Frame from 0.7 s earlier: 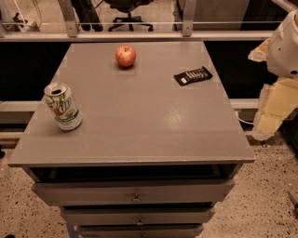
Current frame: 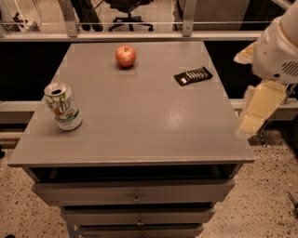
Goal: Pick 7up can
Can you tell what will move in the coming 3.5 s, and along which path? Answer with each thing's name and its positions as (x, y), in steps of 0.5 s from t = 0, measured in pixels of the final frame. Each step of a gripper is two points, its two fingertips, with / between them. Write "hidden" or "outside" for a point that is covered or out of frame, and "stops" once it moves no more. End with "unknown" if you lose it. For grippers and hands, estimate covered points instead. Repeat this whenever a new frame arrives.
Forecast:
7up can: (63, 106) (63, 106) (63, 106) (63, 106) (63, 106) (63, 106) (56, 111) (62, 102)
robot gripper: (243, 135)/(237, 59) (191, 133)/(193, 66) (147, 132)/(156, 73) (106, 132)/(121, 78) (78, 132)/(97, 82) (57, 131)/(77, 86) (42, 123)/(61, 93) (49, 109)/(68, 86)

